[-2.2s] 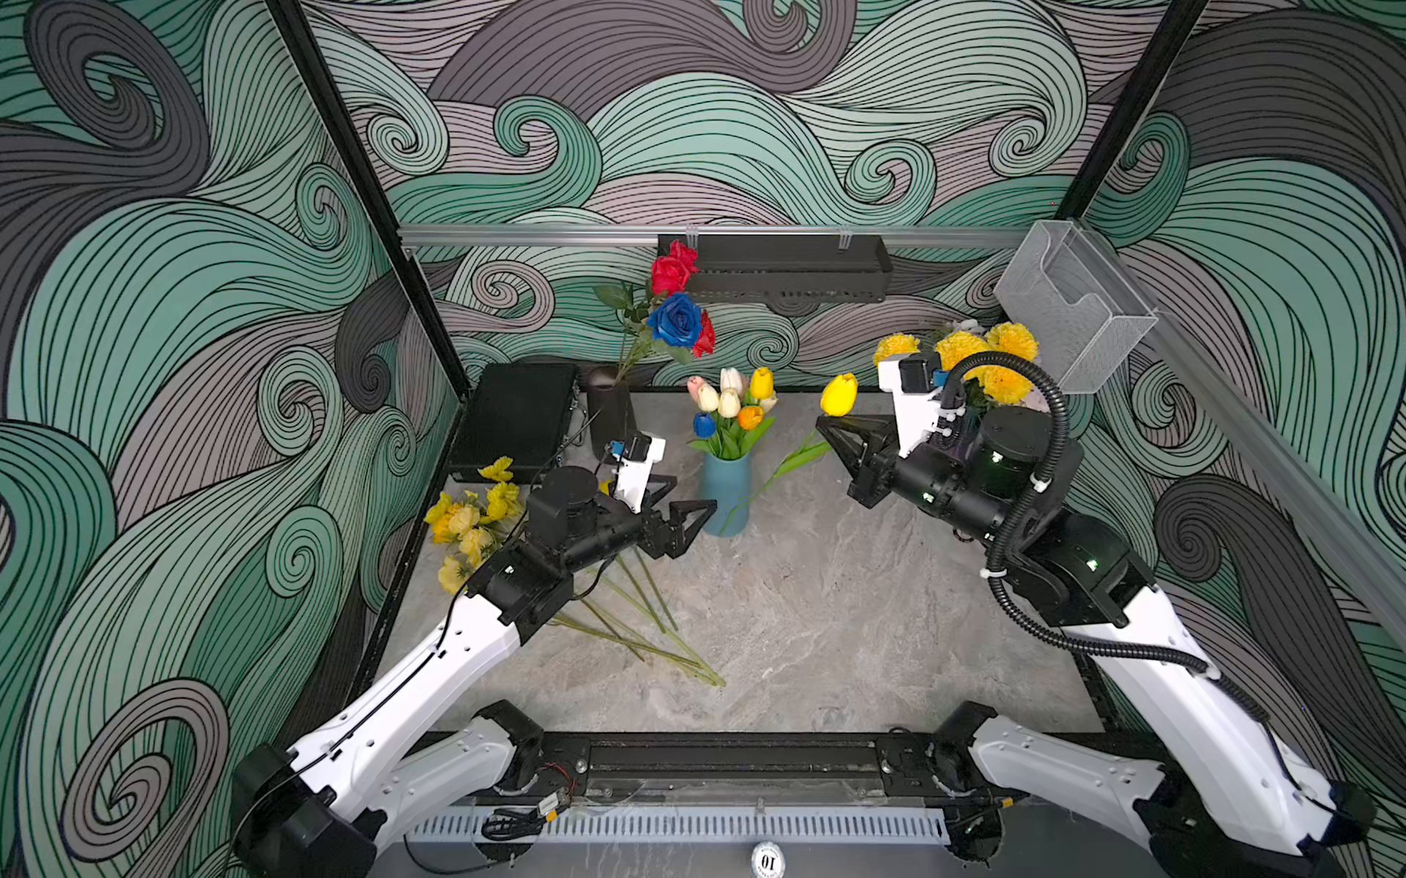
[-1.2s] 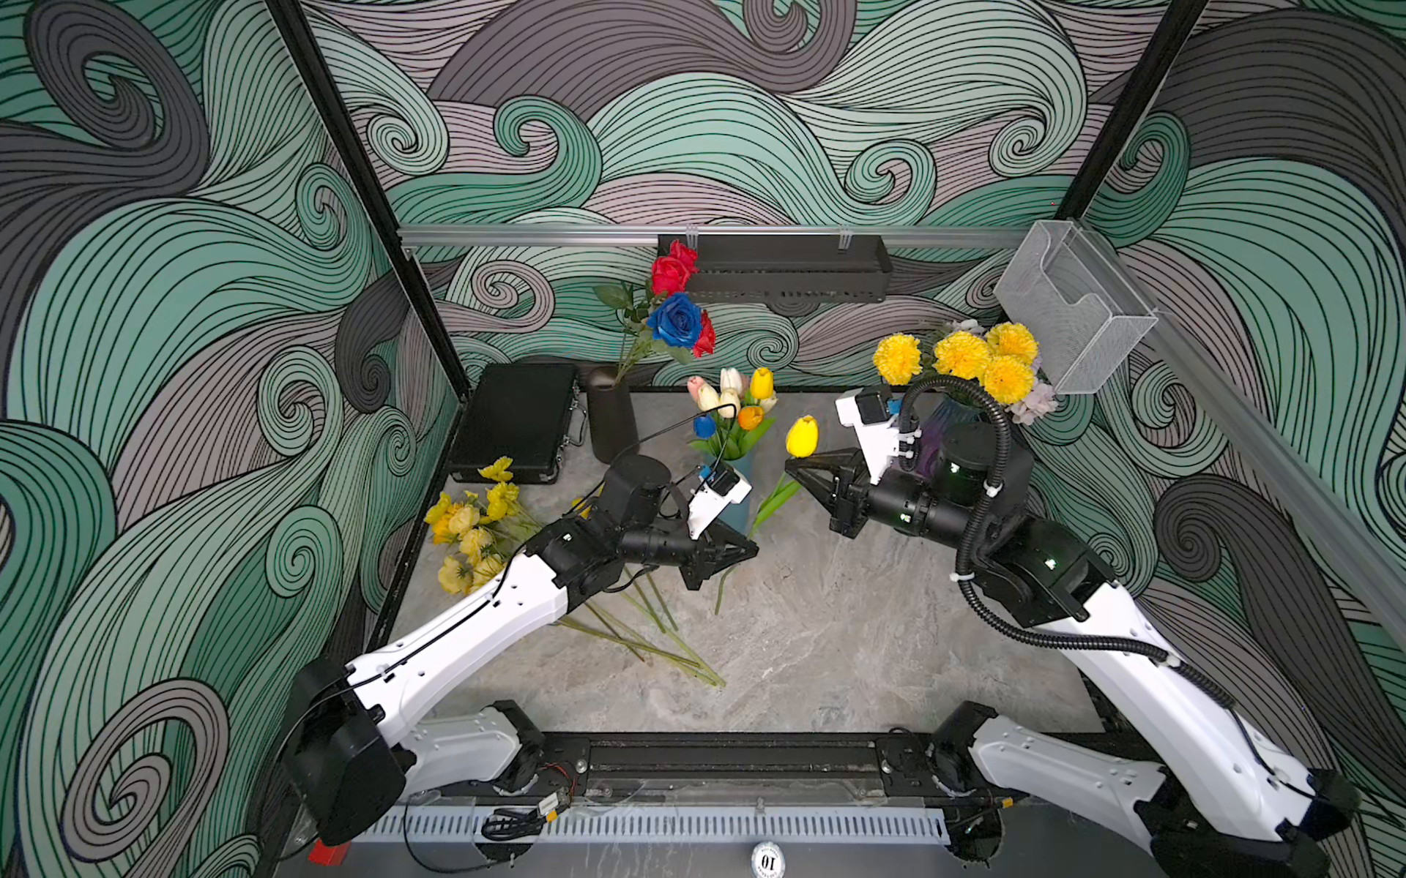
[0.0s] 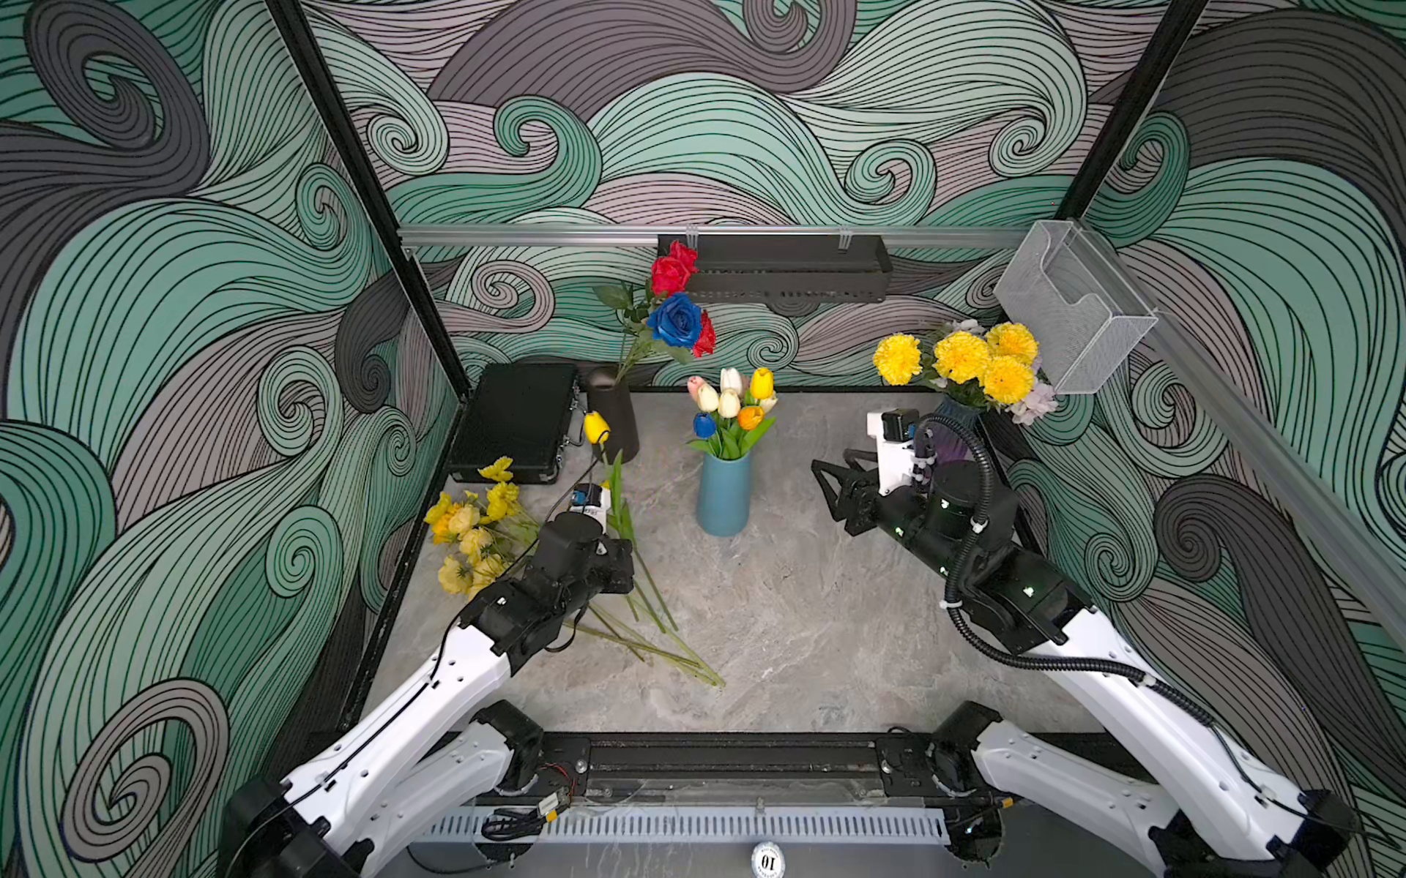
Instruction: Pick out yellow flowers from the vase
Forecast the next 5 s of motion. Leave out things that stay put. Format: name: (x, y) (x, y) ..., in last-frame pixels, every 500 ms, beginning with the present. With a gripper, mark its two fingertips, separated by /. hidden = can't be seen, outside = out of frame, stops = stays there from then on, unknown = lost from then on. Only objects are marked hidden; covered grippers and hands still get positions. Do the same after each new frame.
yellow tulip: (613, 500) (621, 518) (629, 537) (635, 551) stops
robot's left gripper: (627, 547)/(628, 546) (624, 564)/(625, 563) (630, 570)/(633, 569) (623, 566)/(637, 556) (598, 541)/(630, 528) (604, 552)/(639, 550) stops
robot's right gripper: (814, 463)/(844, 454) (819, 459)/(849, 452) (815, 460)/(844, 453) (808, 463)/(832, 457) (772, 465)/(791, 458) (739, 459)/(755, 455) (737, 442)/(748, 440) (738, 436)/(747, 435) (738, 437)/(745, 436) (741, 434)/(742, 434) (745, 426)/(747, 426)

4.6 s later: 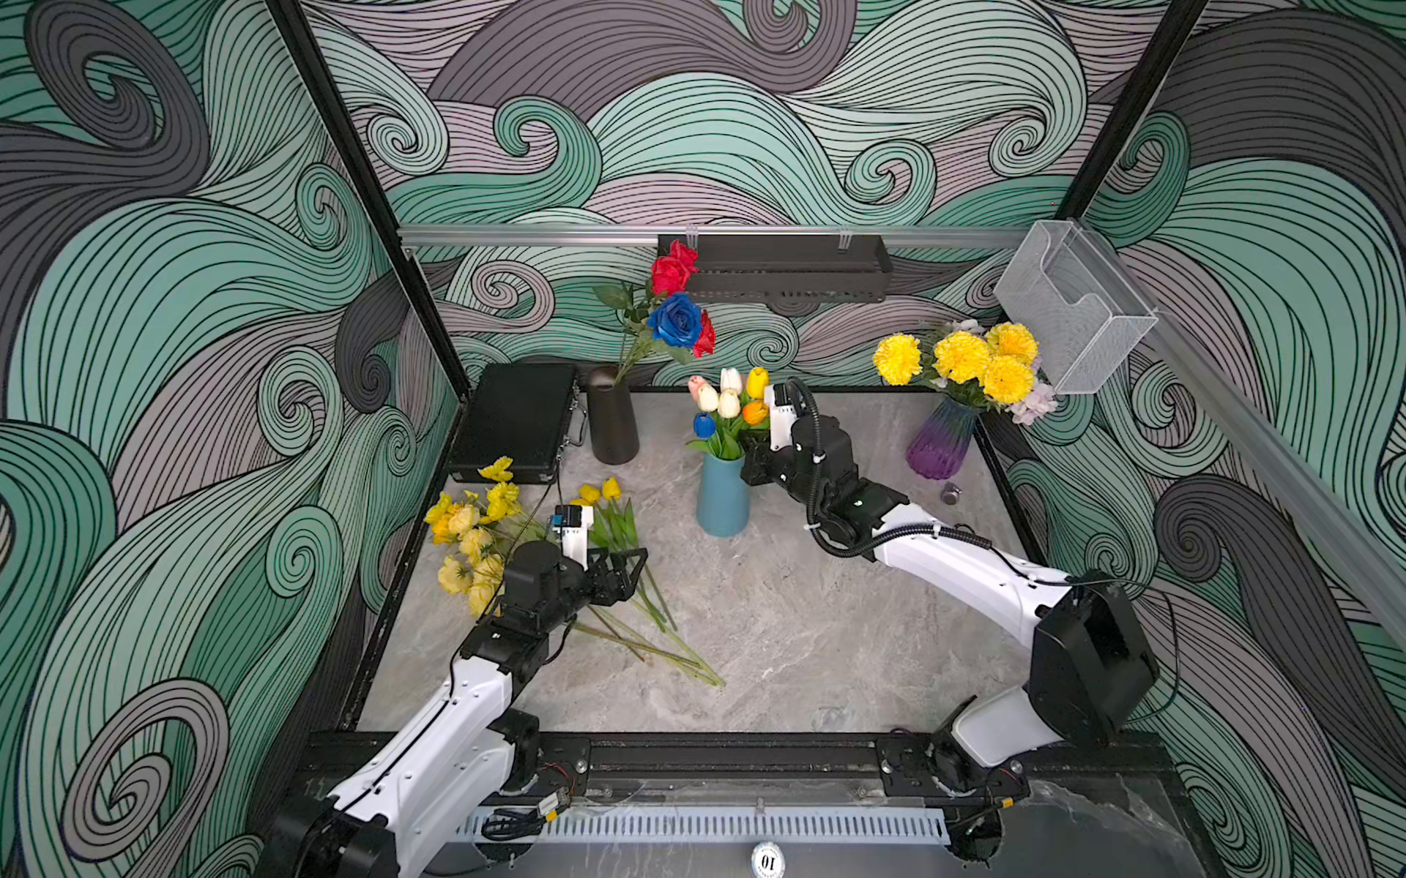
orange-yellow tulip: (738, 450) (745, 441) (749, 435) (787, 410) (824, 415) (821, 463) (788, 495) (775, 508) (762, 508) (702, 489) (635, 491)
robot's left gripper: (609, 551)/(645, 553) (609, 551)/(645, 553) (609, 551)/(646, 553) (609, 552)/(646, 554) (616, 520)/(653, 523) (663, 485)/(697, 500) (713, 523)/(736, 545) (755, 543)/(762, 553) (758, 554)/(759, 555) (702, 545)/(704, 546) (640, 533)/(642, 533)
robot's right gripper: (741, 434)/(743, 434) (746, 422)/(747, 422) (749, 416)/(750, 415) (795, 396)/(796, 395) (833, 406)/(834, 406) (832, 453)/(833, 452) (797, 478)/(799, 478) (786, 483)/(786, 482) (783, 485)/(788, 482) (820, 485)/(845, 473) (821, 475)/(849, 467)

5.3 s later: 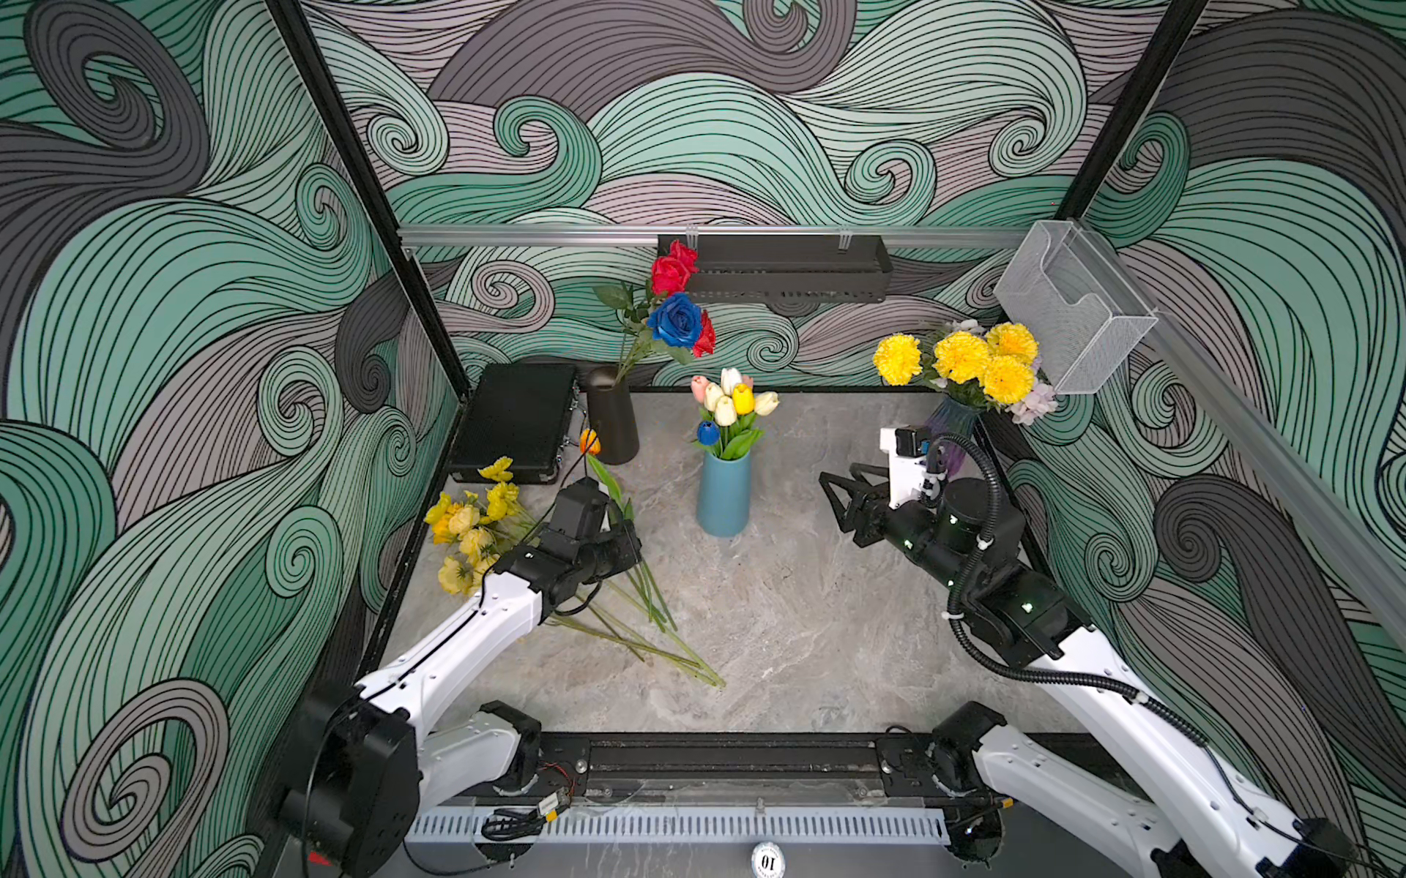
orange-yellow tulip: (617, 503) (626, 533) (630, 547) stops
robot's left gripper: (637, 545)/(638, 545) (641, 564)/(643, 563) (637, 570)/(645, 565) (609, 550)/(631, 539) (584, 558)/(615, 549) stops
robot's right gripper: (822, 476)/(850, 467) (816, 474)/(844, 467) (811, 472)/(839, 464) (794, 443)/(815, 438) (753, 432)/(763, 430) (744, 425)/(752, 424) (741, 421)/(750, 420) (737, 417)/(745, 416) (731, 412)/(741, 411) (735, 403)/(742, 402) (741, 392)/(747, 392)

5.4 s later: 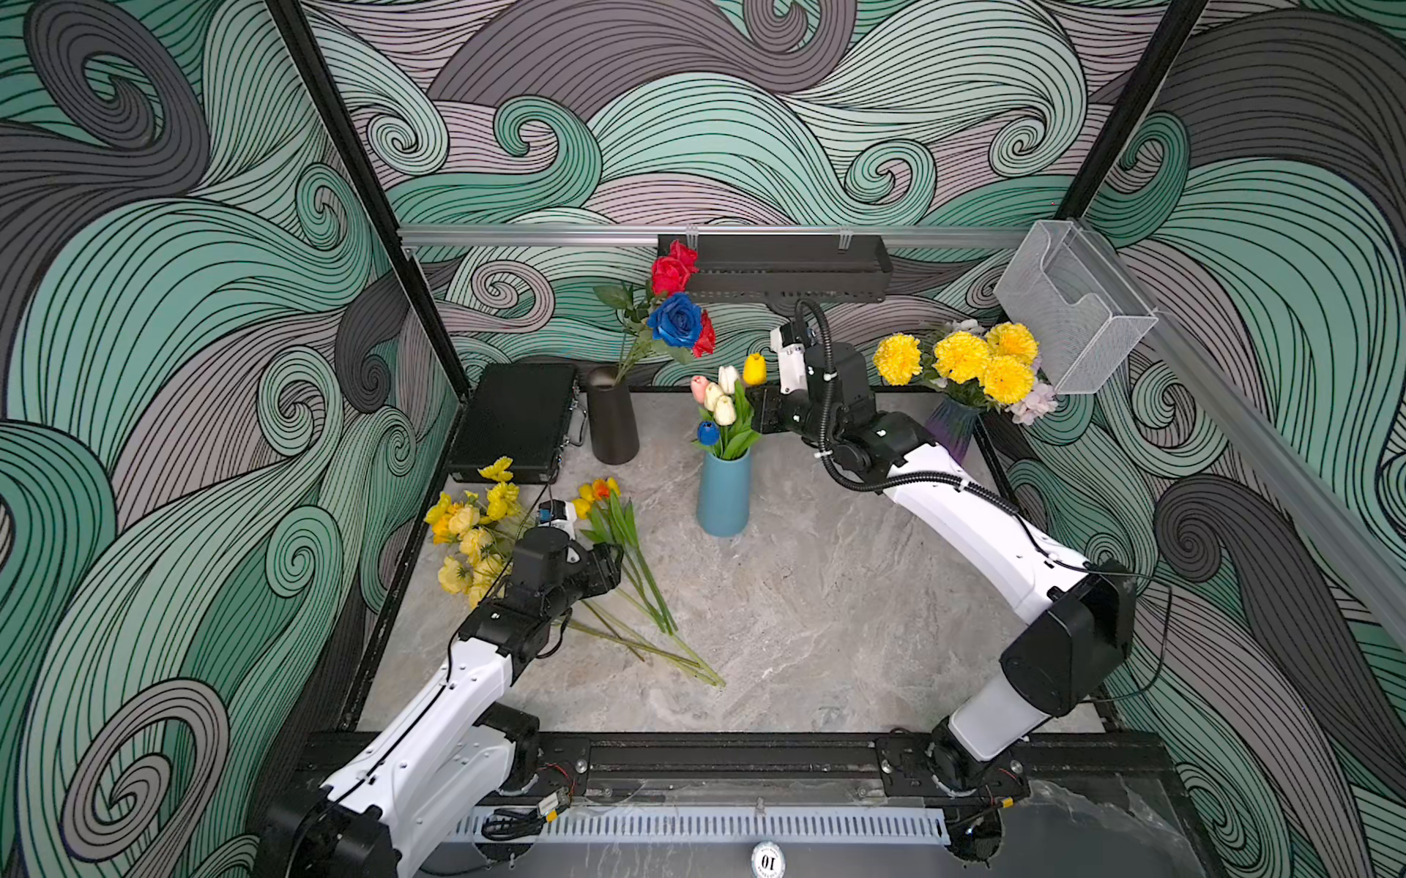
yellow tulip: (743, 417) (782, 394) (828, 391) (801, 436) (774, 458) (758, 461) (686, 476) (627, 507) (601, 545) (614, 563) (615, 564)
robot's left gripper: (589, 558)/(621, 549) (603, 526)/(634, 519) (639, 489)/(672, 493) (708, 489)/(738, 511) (736, 514)/(752, 530) (751, 524)/(753, 526) (697, 528)/(699, 529) (624, 569)/(626, 568) (624, 582)/(626, 581) (625, 588)/(638, 579) (582, 558)/(616, 542)
robot's right gripper: (749, 391)/(751, 391) (787, 363)/(789, 362) (849, 360)/(850, 360) (826, 397)/(827, 397) (787, 420)/(788, 419) (776, 421)/(782, 418) (804, 453)/(830, 442) (797, 484)/(830, 472) (771, 504)/(804, 486) (755, 510)/(789, 486) (739, 515)/(778, 485)

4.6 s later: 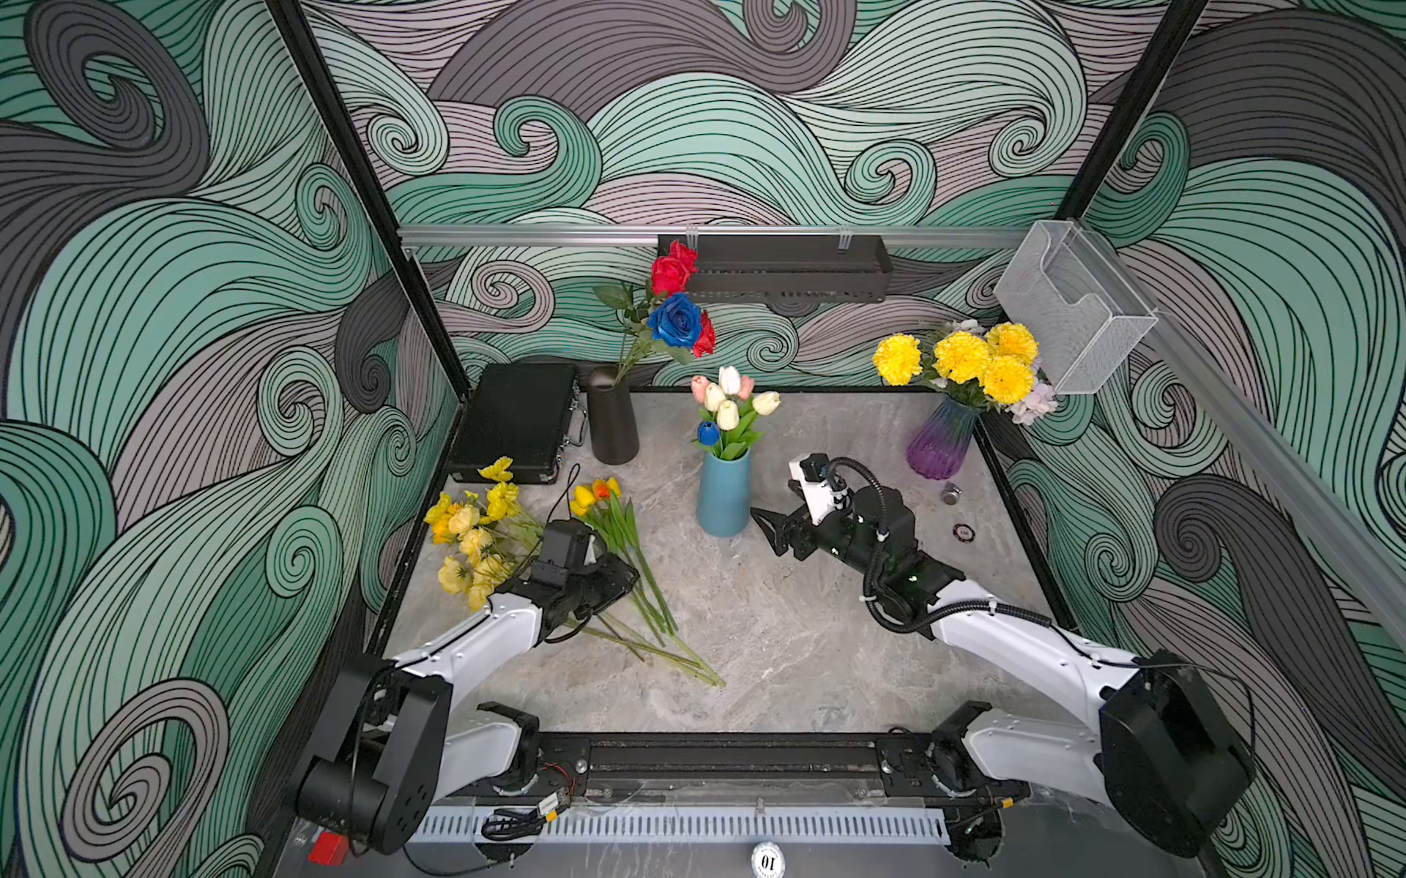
blue vase with tulips: (723, 492) (723, 492) (723, 492) (723, 492) (721, 481) (728, 464) (735, 442) (732, 425) stops
robot's left gripper: (621, 586)/(637, 575) (576, 553)/(612, 537) (568, 565)/(610, 550) stops
robot's right gripper: (751, 511)/(787, 485) (734, 512)/(773, 482) (710, 478)/(749, 448) (707, 469)/(738, 445) (702, 451)/(734, 430) (714, 438)/(747, 420) (723, 409)/(757, 396) (718, 393)/(753, 382) (717, 403)/(759, 388) (749, 433)/(795, 418) (820, 453)/(875, 444)

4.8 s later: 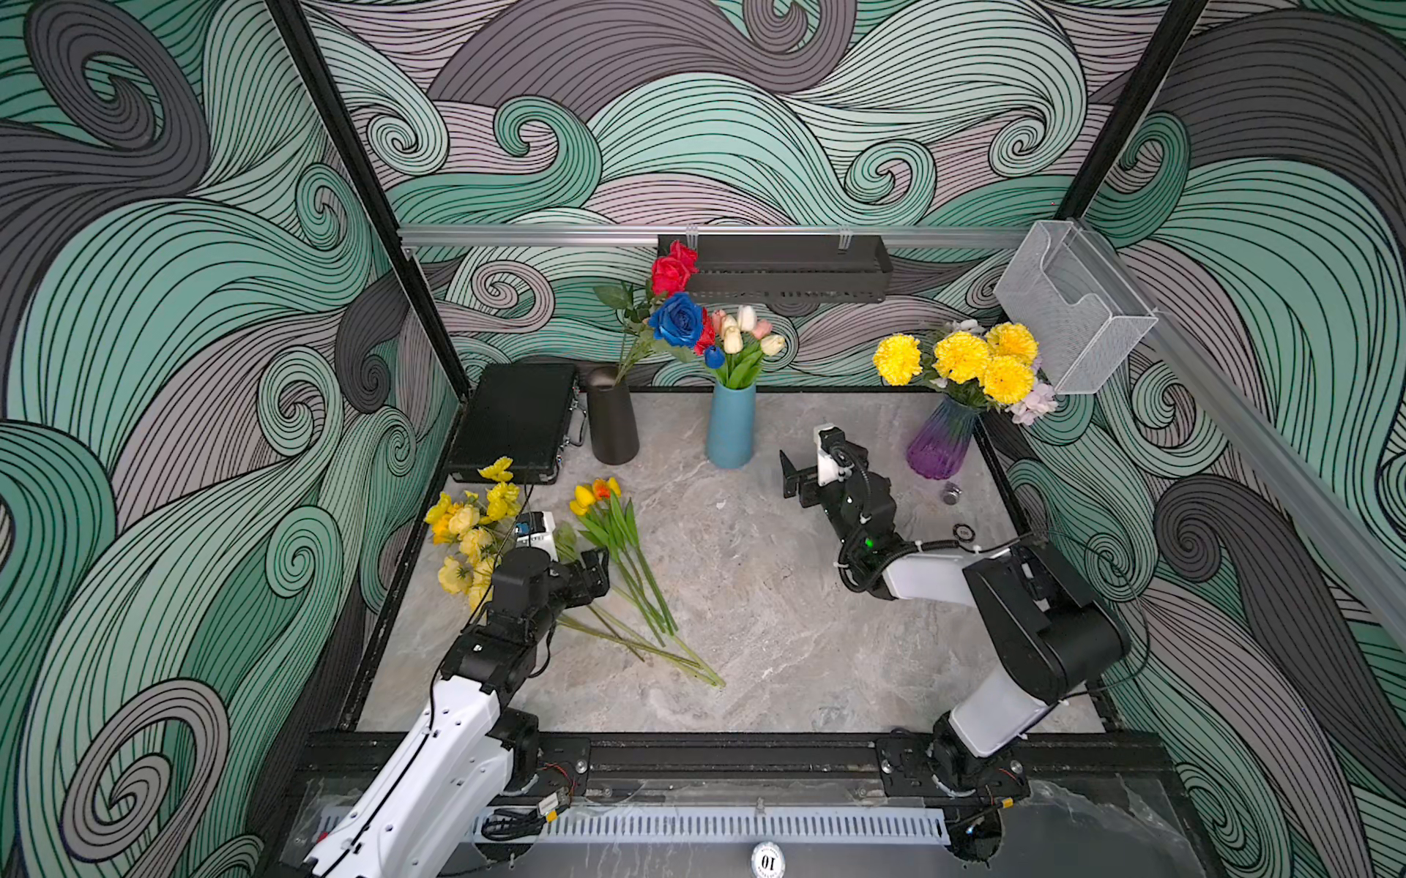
purple vase with carnations: (942, 439) (942, 439) (942, 439) (942, 439) (941, 432) (940, 425) (939, 424) (936, 424) (934, 417) (930, 409) (927, 404)
robot's right gripper: (785, 452)/(836, 439) (888, 442)/(948, 444) (938, 435)/(996, 445) (948, 403)/(1004, 411) (946, 392)/(999, 399) (945, 383)/(999, 389) (944, 384)/(988, 387) (934, 392)/(976, 394) (932, 377)/(977, 378) (929, 368)/(971, 369) (924, 374)/(957, 374)

